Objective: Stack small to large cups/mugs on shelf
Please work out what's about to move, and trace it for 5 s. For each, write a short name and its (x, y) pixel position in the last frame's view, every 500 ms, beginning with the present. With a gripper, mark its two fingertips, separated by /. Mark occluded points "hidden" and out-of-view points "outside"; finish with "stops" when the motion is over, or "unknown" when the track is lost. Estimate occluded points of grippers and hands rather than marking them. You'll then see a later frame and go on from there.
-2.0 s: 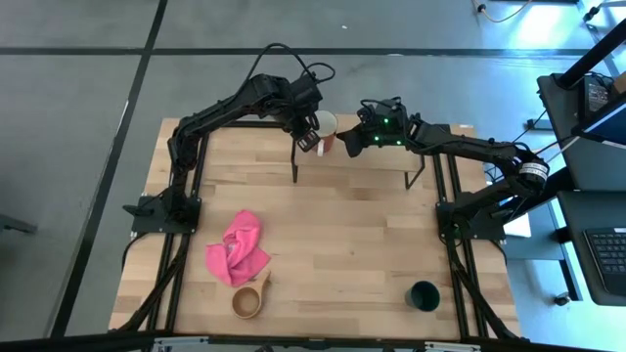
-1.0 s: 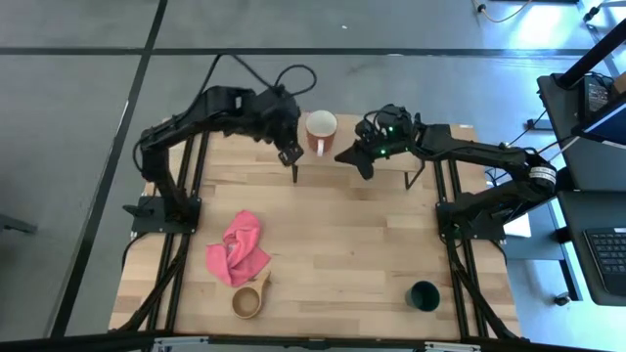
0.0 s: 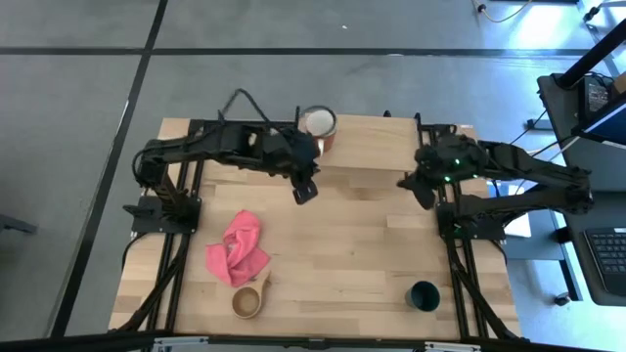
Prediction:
robot's left gripper: (317, 166)/(318, 170) (321, 189)/(322, 192) (275, 194)/(276, 196) (256, 196)/(257, 198) (255, 195)/(255, 197) (255, 191)/(255, 193) stops
robot's right gripper: (398, 187)/(398, 186) (431, 204)/(432, 204) (433, 217)/(434, 217) (422, 226)/(423, 225) (400, 219)/(401, 219) (375, 208)/(375, 208) (370, 207)/(371, 207) (400, 227)/(400, 226) (430, 258)/(432, 256) (431, 280)/(436, 276) (426, 291)/(431, 288)

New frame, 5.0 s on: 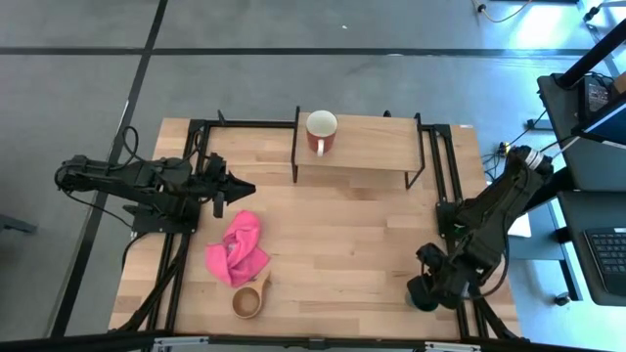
dark green cup: (423, 296) (423, 296) (423, 296) (423, 296) (422, 297) (421, 299) (421, 299) (421, 299) (415, 291) (399, 242) (384, 194)
robot's right gripper: (426, 291)/(431, 288) (423, 292)/(429, 289) (435, 291)/(440, 287) (434, 292)/(439, 288) (431, 291)/(436, 287) (432, 291)/(437, 287) (429, 293)/(434, 289) (427, 294)/(432, 290) (422, 285)/(423, 285) (399, 250)/(399, 250) (387, 187)/(387, 187)

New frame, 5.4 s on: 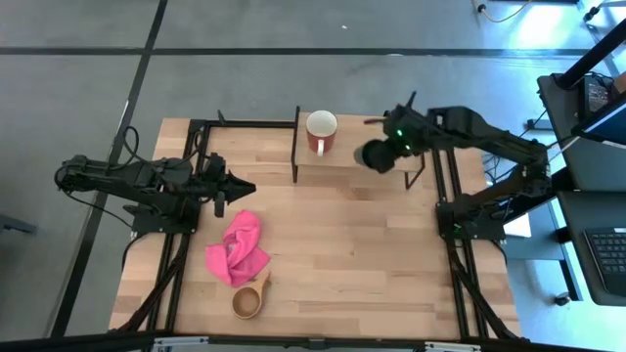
dark green cup: (372, 154) (361, 141) (360, 136) stops
robot's left gripper: (256, 187)/(257, 189) (256, 185)/(257, 187) (256, 184)/(256, 186) (256, 183)/(256, 185) (256, 183)/(256, 185) (256, 183)/(256, 185) (256, 181)/(256, 183) (256, 182)/(256, 184) (262, 204)/(262, 206) (247, 247)/(247, 249) (233, 286)/(234, 289)
robot's right gripper: (382, 148)/(382, 148) (371, 134)/(371, 134) (369, 127)/(369, 127) (369, 128)/(370, 128) (365, 128)/(369, 126) (367, 127)/(371, 125) (385, 95)/(390, 93) (380, 116)/(384, 113) (379, 128)/(383, 125) (384, 132)/(387, 129) (384, 132)/(387, 129)

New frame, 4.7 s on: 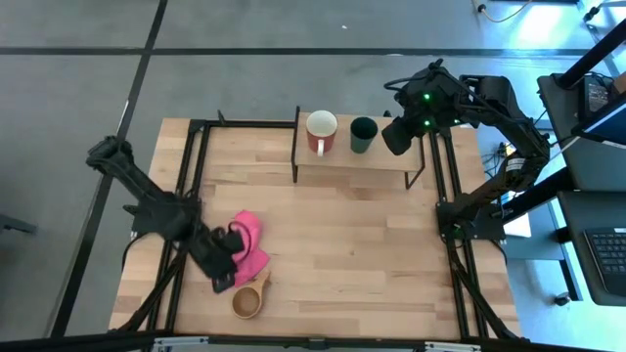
wooden cup with handle: (249, 298) (249, 298) (249, 298) (249, 298) (251, 293) (253, 286) (255, 279) (266, 264) (278, 247) (289, 234) (289, 235)
robot's left gripper: (237, 268)/(238, 270) (236, 289)/(237, 292) (238, 288)/(239, 293) (241, 286)/(244, 292) (243, 281)/(245, 288) (245, 282)/(246, 283) (250, 267)/(250, 268) (261, 240)/(261, 241) (286, 220)/(286, 221) (290, 219)/(290, 220) (289, 224)/(289, 226)
robot's right gripper: (384, 132)/(387, 129) (384, 132)/(387, 129) (385, 131)/(388, 128) (385, 131)/(388, 128) (386, 128)/(390, 125) (386, 128)/(390, 125) (387, 129)/(390, 125) (384, 139)/(387, 135) (382, 144)/(385, 141) (370, 181)/(372, 178) (352, 208)/(352, 207)

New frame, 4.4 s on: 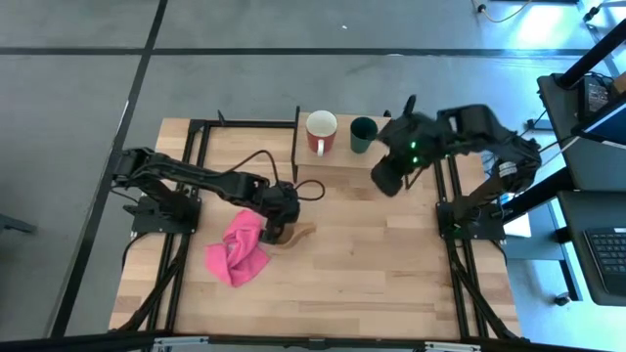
robot's left gripper: (290, 219)/(290, 220) (289, 223)/(289, 225) (292, 223)/(291, 227) (289, 212)/(289, 218) (265, 226)/(265, 232) (264, 241)/(266, 246) stops
robot's right gripper: (373, 172)/(376, 168) (354, 204)/(354, 204) (351, 213)/(354, 210) (350, 213)/(353, 210) (341, 227)/(341, 227) (319, 239)/(319, 239) (310, 235)/(310, 235) (306, 221)/(306, 221) (309, 211)/(309, 211) (307, 223)/(307, 223) (307, 232)/(307, 232)

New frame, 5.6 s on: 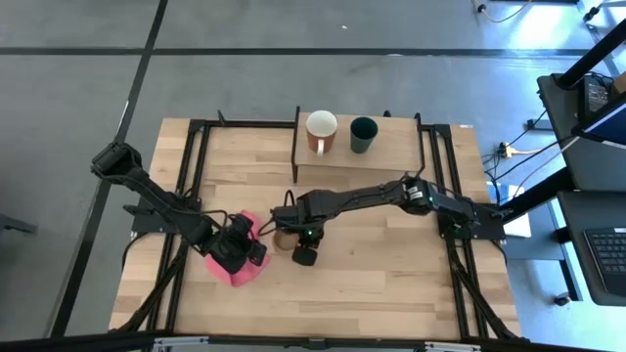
robot's left gripper: (261, 244)/(265, 247) (263, 242)/(268, 244) (266, 237)/(270, 239) (268, 230)/(272, 233) (267, 236)/(271, 239) (269, 231)/(273, 234) (270, 231)/(274, 233) (267, 231)/(271, 234) (259, 245)/(263, 247) (264, 255)/(268, 257) (273, 251)/(277, 253)
robot's right gripper: (310, 248)/(310, 248) (300, 255)/(301, 255) (296, 256)/(296, 255) (299, 247)/(299, 247) (308, 246)/(308, 245) (305, 253)/(305, 252) (296, 259)/(297, 259) (293, 257)/(293, 256) (295, 255)/(295, 255) (299, 254)/(299, 254) (304, 257)/(304, 256)

